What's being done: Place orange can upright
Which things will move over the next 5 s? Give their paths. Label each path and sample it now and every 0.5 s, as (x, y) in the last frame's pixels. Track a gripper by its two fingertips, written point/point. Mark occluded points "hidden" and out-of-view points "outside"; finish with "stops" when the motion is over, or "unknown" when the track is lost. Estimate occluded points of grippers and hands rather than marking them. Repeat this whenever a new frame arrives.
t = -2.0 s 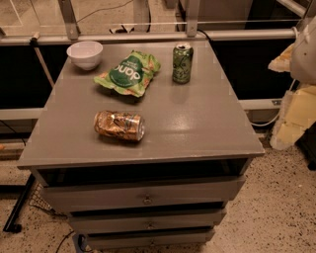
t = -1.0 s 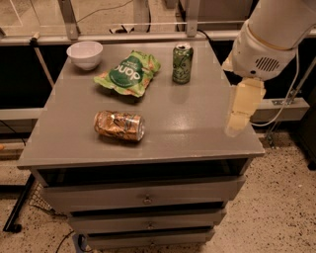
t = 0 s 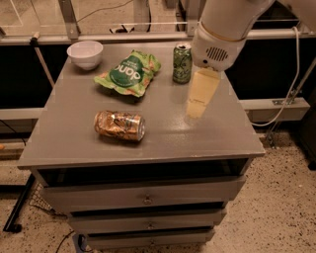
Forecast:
orange can: (119, 126) (119, 126) (119, 126) (119, 126) (119, 126) (119, 126) (119, 126) (119, 126) (119, 126) (122, 123) (123, 116)
robot gripper: (190, 122)/(193, 58) (169, 117)/(176, 55) (152, 118)/(161, 57) (141, 119)/(151, 61) (128, 118)/(139, 62) (113, 127)/(125, 72) (103, 139)/(118, 86) (99, 145)/(119, 96) (100, 145)/(119, 99) (108, 140)/(119, 106) (111, 131)/(119, 103)

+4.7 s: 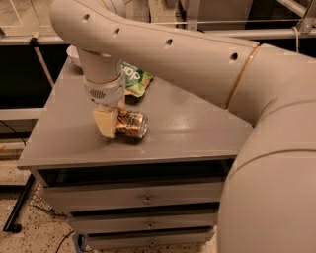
orange can: (122, 122) (124, 114) (125, 105) (125, 101) (124, 99) (124, 96) (124, 93) (124, 96) (125, 98) (125, 101) (126, 105)
robot gripper: (110, 138)/(118, 109) (111, 128)/(119, 101) (112, 118)/(120, 92) (112, 113)/(119, 86) (112, 110)/(114, 82) (112, 105)/(116, 78) (112, 100)/(118, 75) (112, 101)/(120, 76) (113, 102)/(121, 78) (114, 104)/(122, 81) (116, 106)/(124, 84)

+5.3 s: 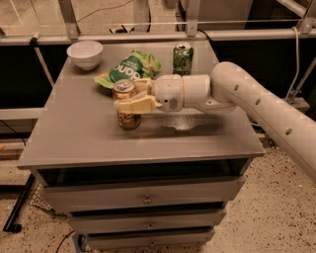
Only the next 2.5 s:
robot gripper: (116, 106)/(124, 85) (114, 106)/(123, 85) (112, 107)/(121, 85) (125, 110)/(133, 79) (138, 113)/(144, 73) (147, 115)/(152, 69)

